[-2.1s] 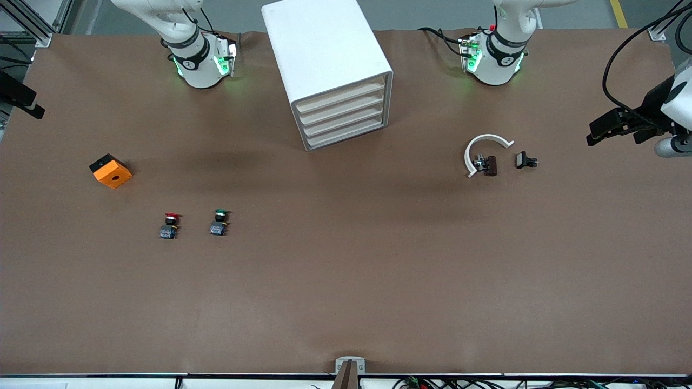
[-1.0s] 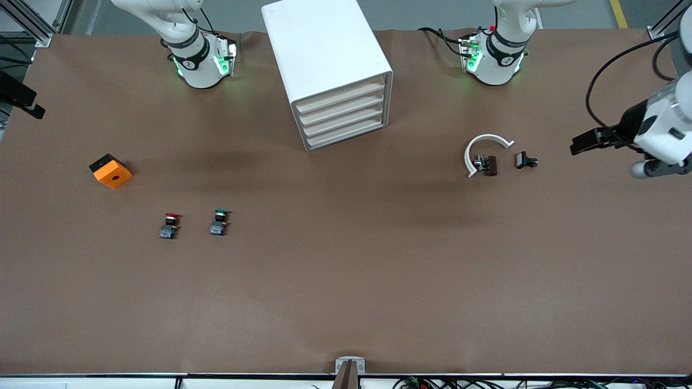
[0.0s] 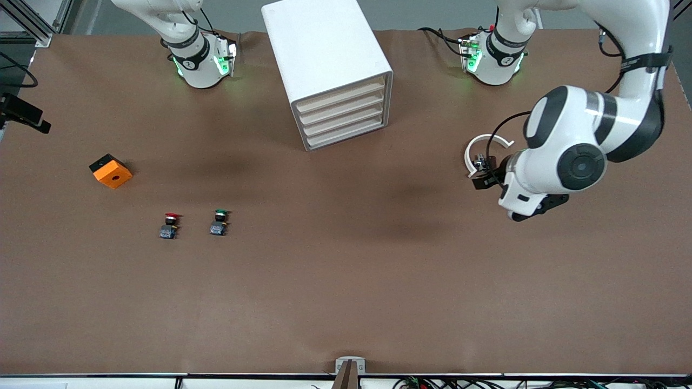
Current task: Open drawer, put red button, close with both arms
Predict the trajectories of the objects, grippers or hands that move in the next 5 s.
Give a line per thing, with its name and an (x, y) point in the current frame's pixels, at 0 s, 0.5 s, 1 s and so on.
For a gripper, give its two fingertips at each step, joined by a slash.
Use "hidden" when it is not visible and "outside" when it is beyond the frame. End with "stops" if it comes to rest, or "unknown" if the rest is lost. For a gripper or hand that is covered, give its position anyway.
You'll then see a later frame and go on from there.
robot's left gripper: (480, 177)/(512, 163) (449, 178)/(476, 158) (417, 176)/(435, 150) (395, 161)/(404, 133) (381, 146)/(387, 120) (374, 132)/(378, 108) (373, 118)/(376, 98) (369, 110)/(370, 95) (370, 98)/(371, 85) stops
robot's right gripper: (5, 126)/(48, 130) (20, 151)/(61, 154) (33, 176)/(72, 179) (58, 202)/(94, 204) (97, 223)/(129, 225) (129, 237)/(158, 239) (148, 233)/(175, 235) (155, 232)/(181, 234) (153, 231)/(179, 233) (155, 231)/(179, 232) (162, 231)/(174, 232)

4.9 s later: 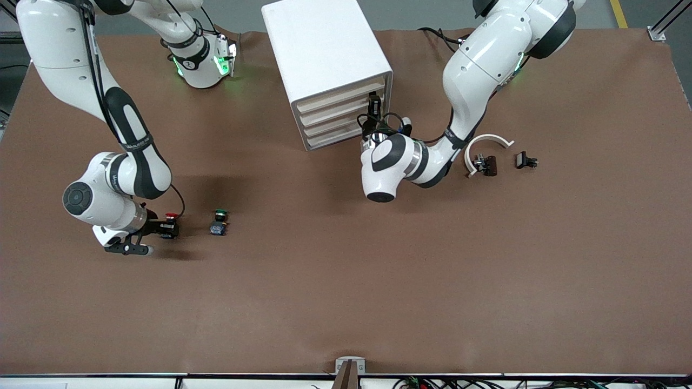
red push button: (170, 226) (181, 215) (192, 205) (229, 188) (270, 169) (300, 142) (332, 120) (350, 111) (359, 116) (367, 120) (372, 124)
white cabinet drawer: (331, 71) (334, 80) (337, 88) (338, 92) (339, 95) (342, 102) (346, 109) (347, 113) stops
robot's left gripper: (371, 93)/(372, 89) (376, 106)/(376, 101) (377, 114)/(377, 109) (381, 121)/(381, 116) (381, 121)/(381, 117) (386, 127)/(387, 123) (390, 132)/(390, 128) (394, 139)/(394, 135) (399, 144)/(399, 136) (400, 154)/(401, 131) (405, 159)/(410, 135)
robot's right gripper: (162, 231)/(174, 232) (161, 229)/(172, 231) (178, 212)/(189, 217) (224, 191)/(235, 198) (261, 172)/(272, 182) (281, 148)/(290, 160) (318, 122)/(325, 135) (341, 105)/(346, 119) (359, 112)/(363, 124) (361, 117)/(364, 130) (361, 125)/(364, 137)

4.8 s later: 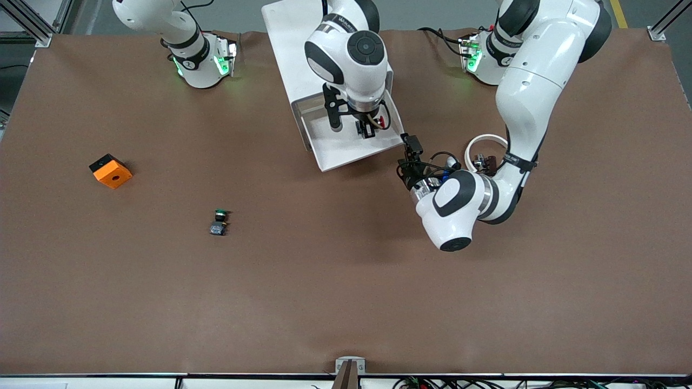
robot's left gripper: (402, 156)/(403, 133) (410, 162)/(419, 136) (421, 166)/(436, 138) (419, 173)/(437, 147) (416, 182)/(441, 161) (408, 192)/(434, 174) (402, 191)/(429, 176) (387, 187)/(415, 173) (367, 175)/(395, 161) (355, 169)/(382, 155) (356, 167)/(382, 153)
robot's right gripper: (361, 122)/(364, 135) (362, 126)/(365, 138) (365, 128)/(368, 140) (362, 129)/(366, 145) (359, 124)/(370, 150) (337, 136)/(356, 161) (281, 159)/(308, 180) (198, 182)/(232, 197) (122, 188)/(161, 197) (76, 193)/(116, 200) (60, 199)/(100, 208)

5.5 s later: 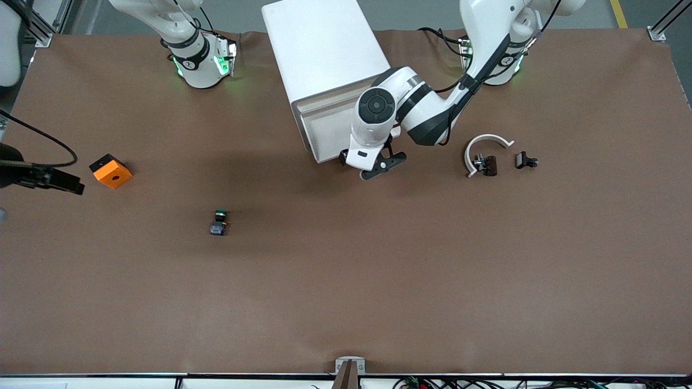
white cabinet drawer: (345, 108) (339, 94) (334, 80) (331, 73) stops
robot's left gripper: (351, 159)/(377, 146) (344, 150)/(369, 136) (335, 134)/(361, 120) (332, 127)/(357, 113) (331, 125)/(355, 110) (329, 127)/(354, 112) (347, 164)/(372, 147) (374, 181)/(400, 166) (416, 183)/(446, 171) (458, 169)/(493, 162) (480, 159)/(517, 155)
robot's right gripper: (36, 183)/(80, 189) (6, 146)/(51, 154) (1, 142)/(46, 148) (5, 130)/(49, 135) (4, 111)/(49, 115) (6, 112)/(50, 116) (3, 116)/(48, 120) outside/(46, 121) stops

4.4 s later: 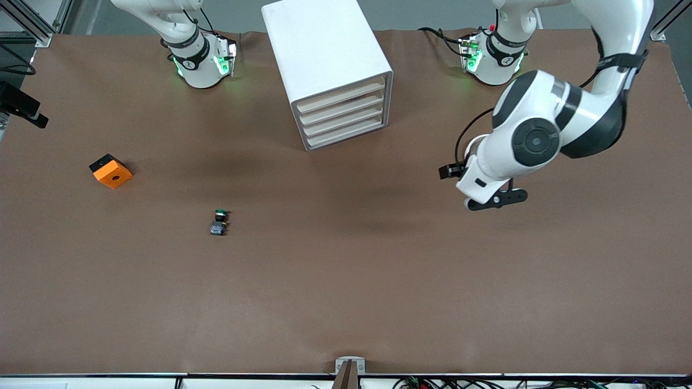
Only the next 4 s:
robot's left gripper: (447, 173)/(482, 165) (474, 162)/(511, 157) (509, 145)/(547, 142) (539, 118)/(579, 120) (556, 111)/(597, 113) (563, 121)/(606, 123) (564, 137)/(609, 139) (566, 132)/(612, 132) (567, 131)/(613, 132)
robot's right gripper: outside/(44, 124) outside/(45, 124) outside/(45, 124) outside/(46, 124) (2, 120)/(49, 124) (2, 120)/(49, 124) (7, 121)/(53, 123) stops

